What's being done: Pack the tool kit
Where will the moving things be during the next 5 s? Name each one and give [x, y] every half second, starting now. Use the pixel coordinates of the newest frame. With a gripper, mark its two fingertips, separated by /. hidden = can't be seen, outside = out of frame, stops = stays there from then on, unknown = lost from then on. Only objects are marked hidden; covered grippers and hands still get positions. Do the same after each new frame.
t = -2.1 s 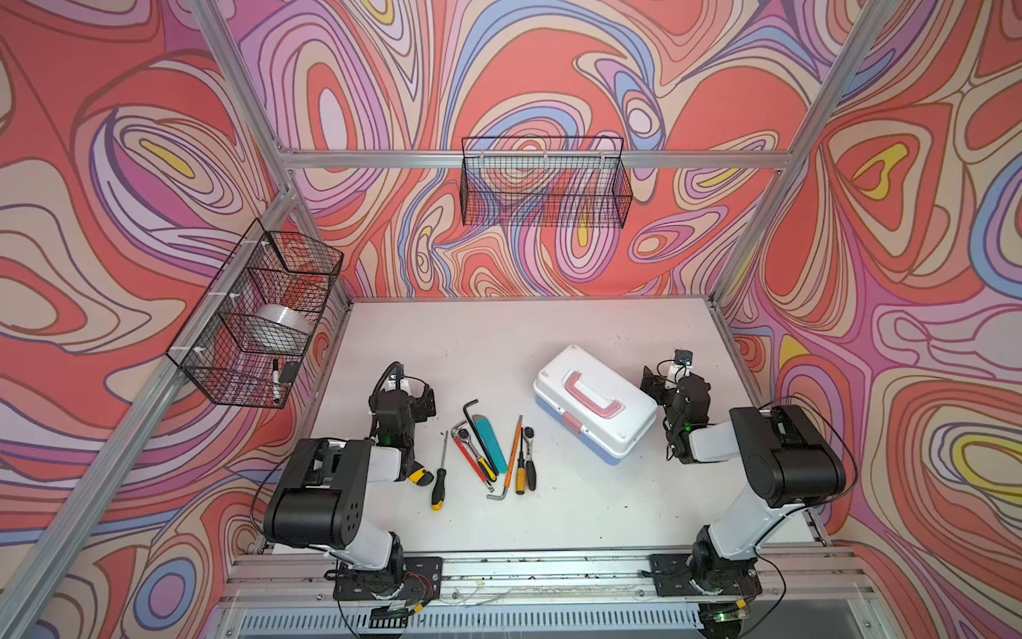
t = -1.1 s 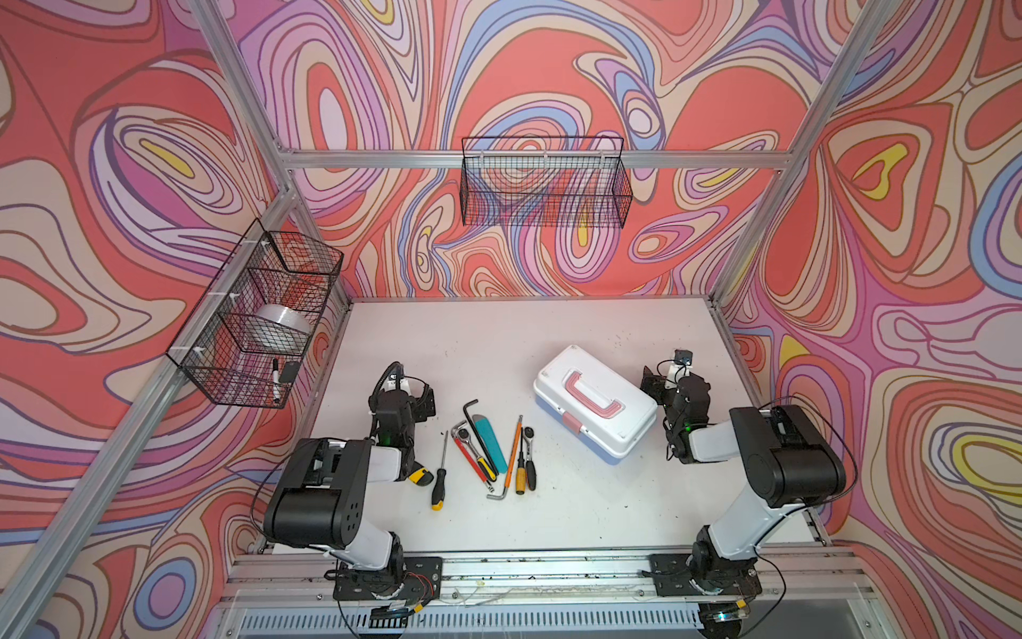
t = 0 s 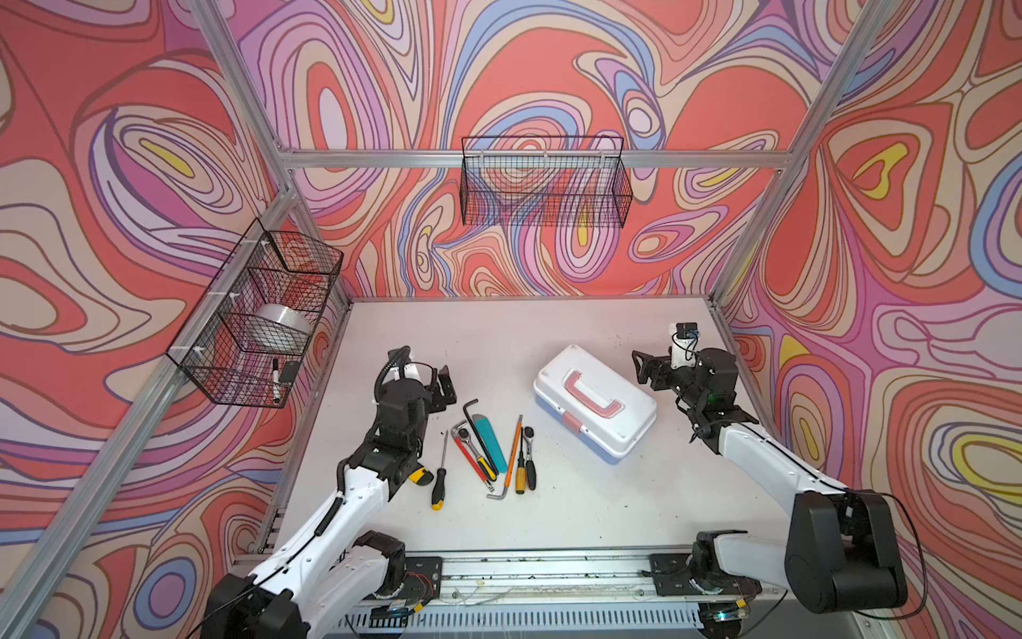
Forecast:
blue toolbox with white lid: [594, 404] [594, 404] [594, 403] [592, 393] [592, 392] [590, 390] [587, 386] [586, 381] [583, 377] [577, 373] [575, 366]
robot's left gripper: [404, 376]/[445, 368] [481, 407]/[518, 418] [530, 419]/[559, 435] [539, 422]/[570, 437] [547, 415]/[576, 424] [547, 424]/[573, 428] [548, 419]/[571, 419] [549, 415]/[570, 410] [546, 407]/[566, 399] [548, 392]/[564, 383] [546, 379]/[558, 368]
robot's right gripper: [633, 353]/[666, 350] [593, 379]/[620, 363] [593, 390]/[615, 374] [597, 375]/[612, 367] [592, 382]/[618, 371] [590, 381]/[614, 370] [588, 374]/[611, 365] [588, 369]/[610, 363] [589, 363]/[610, 362] [583, 358]/[602, 360] [582, 352]/[599, 356]

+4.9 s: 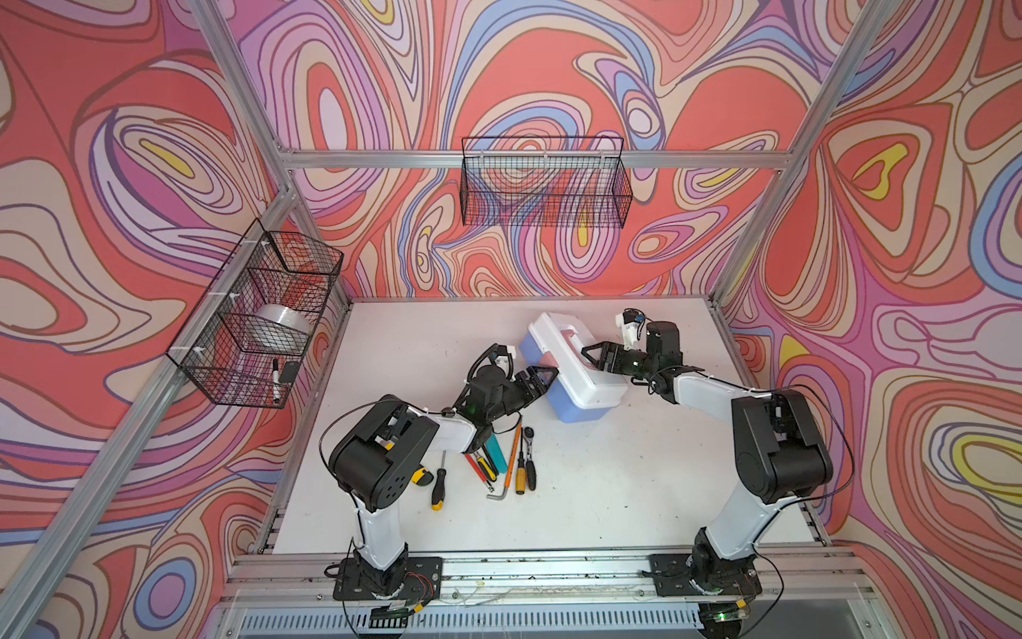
robot's left gripper: [545, 382]/[559, 372] [547, 369]/[557, 358] [550, 360]/[555, 350] [550, 359]/[553, 352] [549, 362]/[552, 355] [552, 363]/[555, 357] [548, 370]/[555, 357] [538, 370]/[550, 357] [528, 368]/[550, 359] [523, 382]/[547, 376] [524, 386]/[548, 381]

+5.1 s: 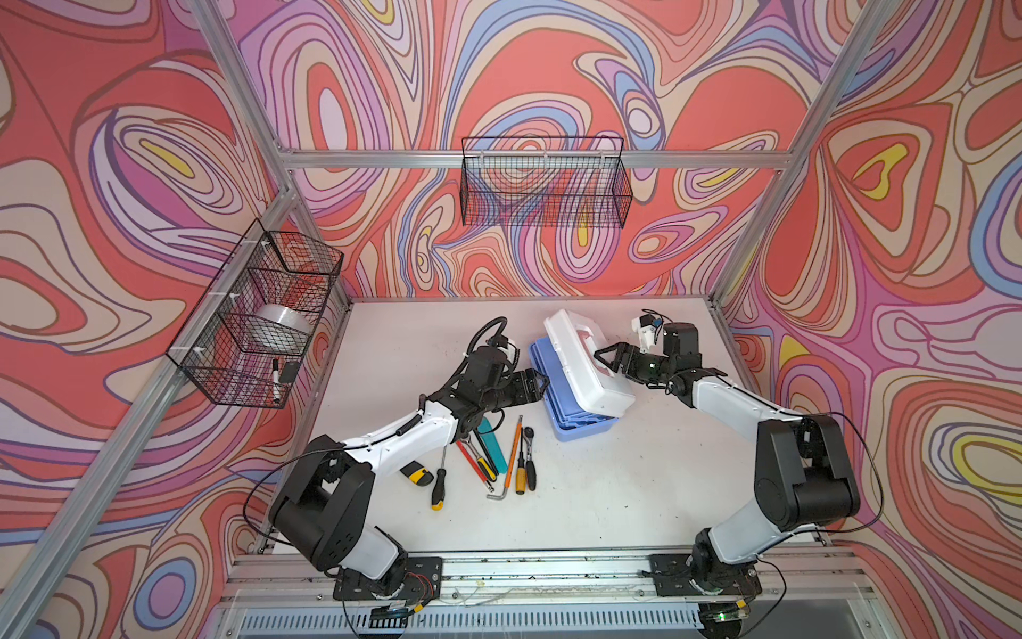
blue toolbox with white lid: [581, 375] [577, 377] [577, 377] [576, 377] [575, 377] [575, 374] [573, 366] [570, 357] [577, 366] [584, 380] [584, 380]
robot's left gripper: [524, 386]/[549, 381] [539, 378]/[559, 374] [546, 377]/[562, 373] [543, 379]/[560, 375] [573, 356]/[588, 351] [603, 347]/[611, 344] [612, 340]/[614, 339] [619, 345]/[621, 344] [619, 348]/[632, 341] [595, 352]/[615, 344] [533, 367]/[558, 357]
robot's right gripper: [595, 354]/[611, 362] [600, 355]/[610, 368] [603, 354]/[607, 369] [605, 353]/[606, 368] [605, 355]/[603, 370] [606, 355]/[603, 370] [612, 350]/[611, 365] [628, 358]/[637, 376] [654, 366]/[673, 386] [663, 371]/[683, 390] [660, 368]/[673, 382]

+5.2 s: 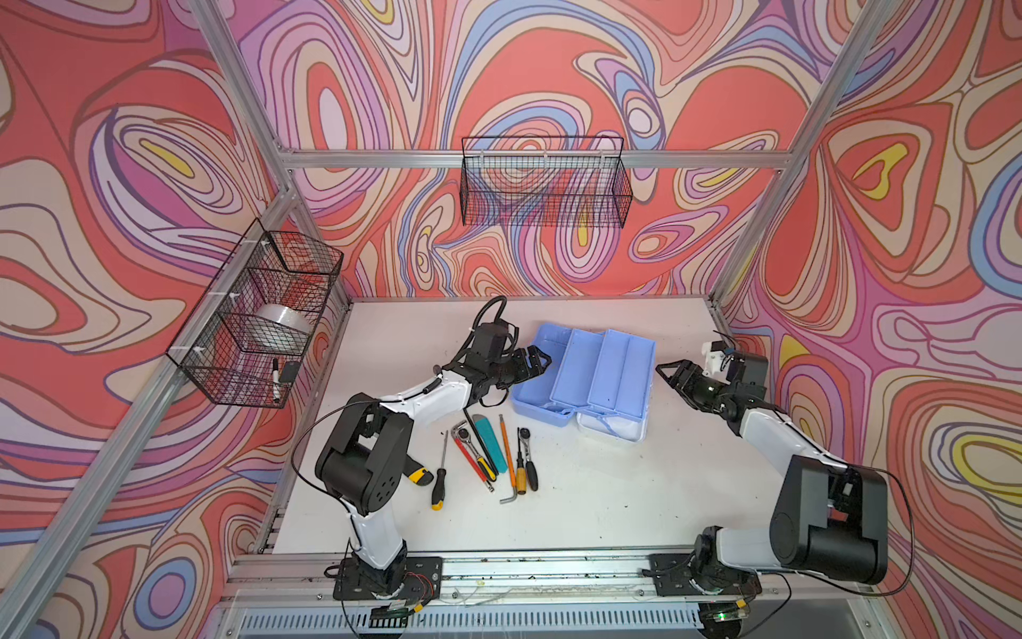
blue toolbox with white lid: [584, 380] [584, 380] [585, 380] [593, 380] [612, 379] stops
robot's left gripper: [525, 371]/[551, 361] [518, 376]/[544, 367] [513, 384]/[539, 377] [530, 392]/[553, 385] [553, 402]/[576, 396] [549, 403]/[575, 397] [504, 405]/[536, 398] [461, 425]/[497, 413] [436, 438]/[473, 422] stops
robot's right gripper: [657, 368]/[670, 381] [653, 368]/[666, 382] [652, 366]/[667, 380] [657, 357]/[679, 375] [679, 345]/[706, 361] [653, 348]/[678, 358] [592, 389]/[615, 393] [543, 445]/[562, 442] [524, 454]/[539, 451] [524, 453]/[534, 450] [536, 439]/[540, 439]

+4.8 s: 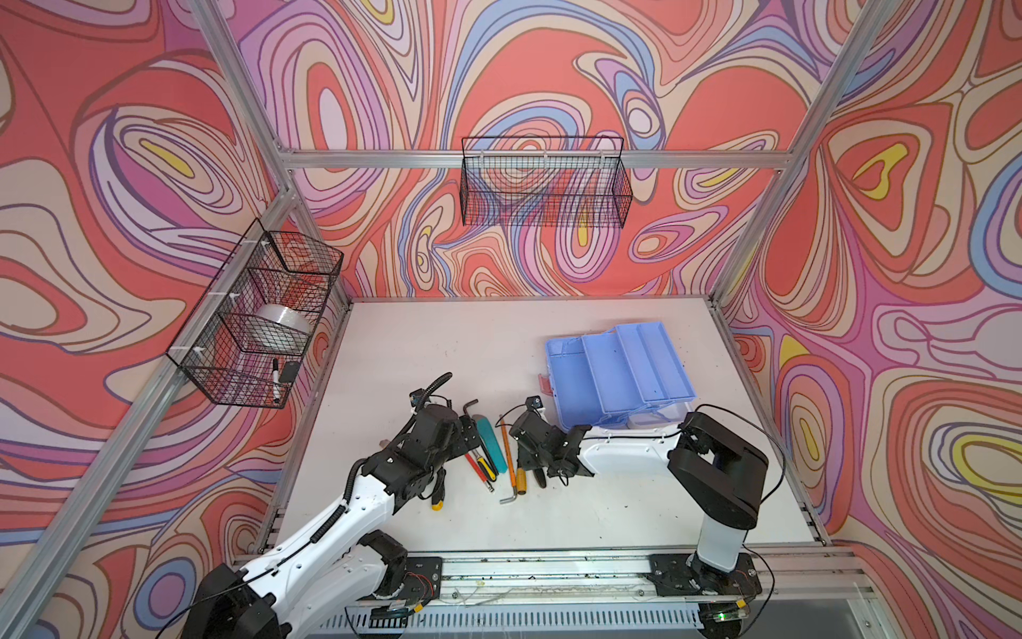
black-handled ratchet wrench: [535, 457] [541, 449] [543, 446] [545, 445] [562, 425] [599, 388] [623, 369] [637, 367] stops
robot's right gripper: [528, 447]/[534, 446] [533, 439]/[544, 437] [536, 436]/[539, 435] [539, 437]/[541, 436] [541, 415]/[543, 414] [587, 369]/[589, 369] [630, 350]/[632, 350] [635, 351]/[637, 351] [633, 356]/[635, 356] [628, 352]/[637, 352] [626, 345]/[646, 346]

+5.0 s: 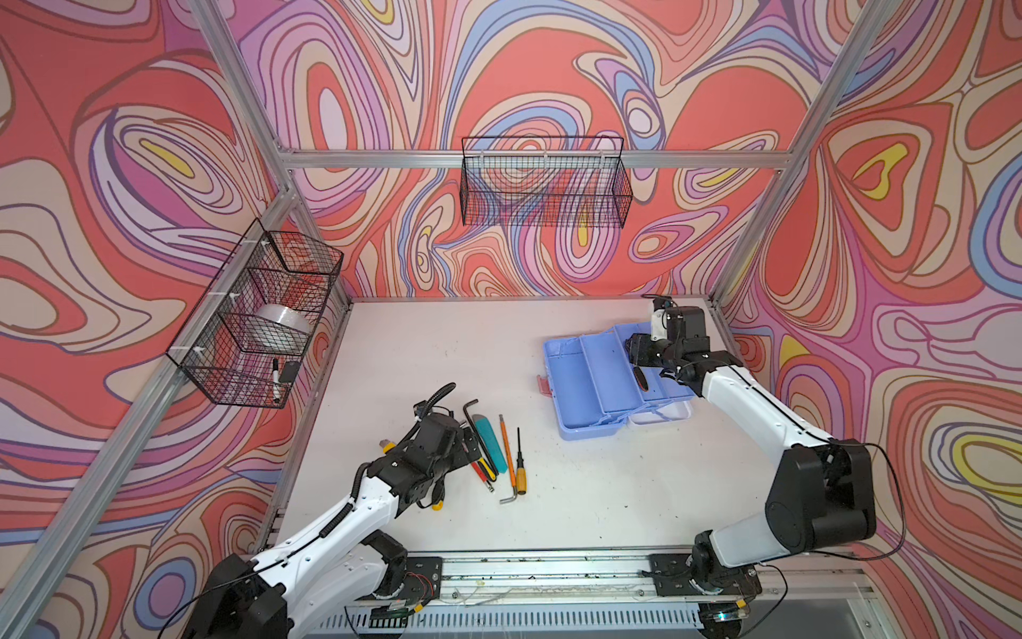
yellow and black handled wrench: [477, 455] [477, 455] [477, 455] [477, 455] [477, 455] [477, 455] [481, 453] hidden hidden [502, 437] [516, 420]
orange-handled screwdriver: [521, 462] [521, 462] [521, 462] [521, 462] [521, 462] [521, 462] [523, 462] [526, 460] [537, 455] [544, 451] [546, 450]
robot's left gripper: [438, 454]/[474, 438] [433, 453]/[469, 436] [418, 464]/[454, 442] [400, 473]/[437, 448] [397, 476]/[434, 450] [397, 476]/[433, 450] [397, 476]/[433, 450] [396, 477]/[432, 451] [395, 479]/[432, 453] [399, 481]/[436, 456] [404, 479]/[441, 456]
robot's right gripper: [626, 344]/[646, 345] [587, 359]/[606, 357] [510, 419]/[525, 411] [474, 450]/[485, 441] [467, 450]/[473, 446] [470, 448]/[473, 446] [475, 446]/[481, 441] [476, 445]/[478, 443] [478, 445]/[479, 444] [485, 430]/[486, 430] [535, 395]/[536, 394]

